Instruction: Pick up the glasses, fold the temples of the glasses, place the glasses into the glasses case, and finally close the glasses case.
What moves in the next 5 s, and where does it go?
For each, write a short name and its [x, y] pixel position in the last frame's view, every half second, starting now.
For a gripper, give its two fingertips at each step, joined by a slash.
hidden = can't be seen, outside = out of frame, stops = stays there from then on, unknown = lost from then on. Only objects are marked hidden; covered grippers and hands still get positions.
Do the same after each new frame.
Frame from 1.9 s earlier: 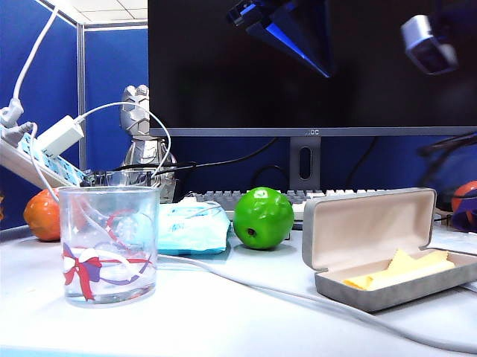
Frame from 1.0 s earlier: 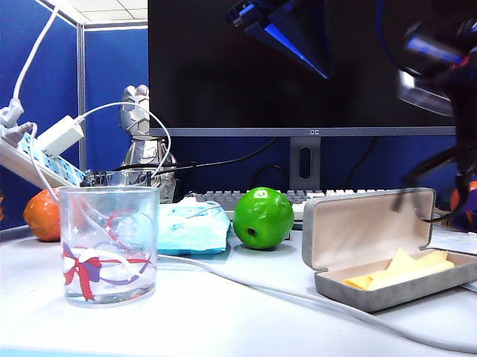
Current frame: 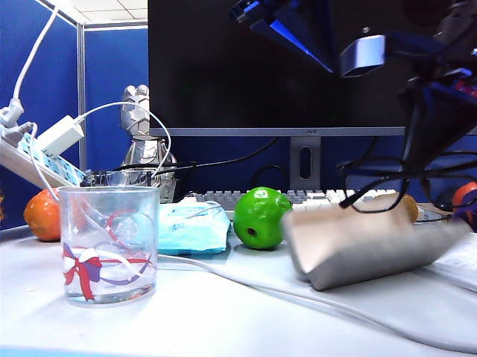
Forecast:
black-framed glasses: [412, 184] [393, 201] [381, 230] [380, 229] [374, 218] [362, 195] [351, 174] [360, 209] [360, 225] [356, 235] [355, 240]
gray glasses case: [372, 242] [367, 247] [364, 247] [363, 247] [359, 246] [355, 247] [352, 247] stops
robot's left gripper: [344, 62]/[346, 62] [325, 77]/[327, 76] [343, 61]/[346, 60] [341, 62]/[344, 61] [320, 70]/[322, 69] [320, 69]/[322, 69] [320, 69]/[322, 69] [320, 68]/[323, 68] [320, 69]/[323, 68] [320, 69]/[323, 68] [313, 73]/[315, 73]
robot's right gripper: [407, 174]/[405, 173] [376, 197]/[373, 195] [367, 227]/[365, 224] [366, 228]/[364, 225] [362, 207]/[360, 205] [350, 198]/[348, 195] [341, 167]/[339, 164] [347, 193]/[345, 190] [348, 221]/[345, 218] [361, 214]/[348, 190] [379, 131]/[380, 131]

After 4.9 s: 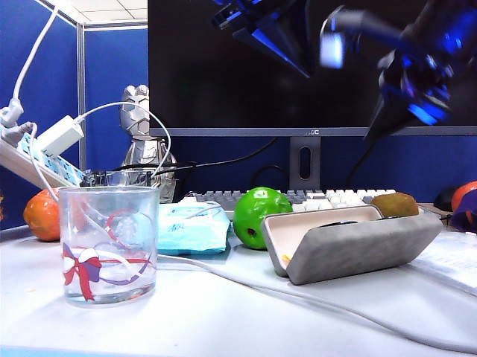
robot's left gripper: [318, 69]/[321, 69] [307, 133]/[309, 133] [320, 182]/[321, 182] [319, 188]/[321, 188] [319, 188]/[321, 188] [319, 188]/[321, 188] [322, 201]/[324, 201] [326, 209]/[328, 209] [337, 206]/[339, 206] [316, 218]/[318, 218] [337, 225]/[339, 225]
robot's right gripper: [369, 139]/[369, 137] [445, 133]/[447, 132] [434, 215]/[436, 215] [413, 218]/[415, 218] [410, 221]/[412, 222] [431, 210]/[433, 211] [425, 211]/[428, 213] [430, 248]/[433, 249] [412, 244]/[415, 245] [429, 258]/[432, 259] [421, 252]/[424, 253]

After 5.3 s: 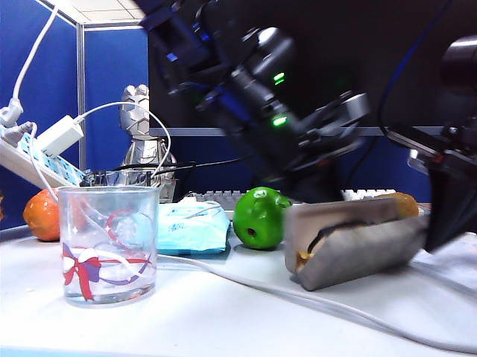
gray glasses case: [356, 243] [357, 247] [308, 256] stops
robot's left gripper: [369, 220]/[371, 219] [383, 219]/[385, 219] [359, 160]/[361, 159] [321, 59]/[324, 58] outside outside outside [64, 106]/[65, 105] outside outside outside
robot's right gripper: [422, 252]/[424, 254] [404, 230]/[407, 231] [417, 181]/[419, 182] [400, 81]/[402, 82] outside outside outside outside stops

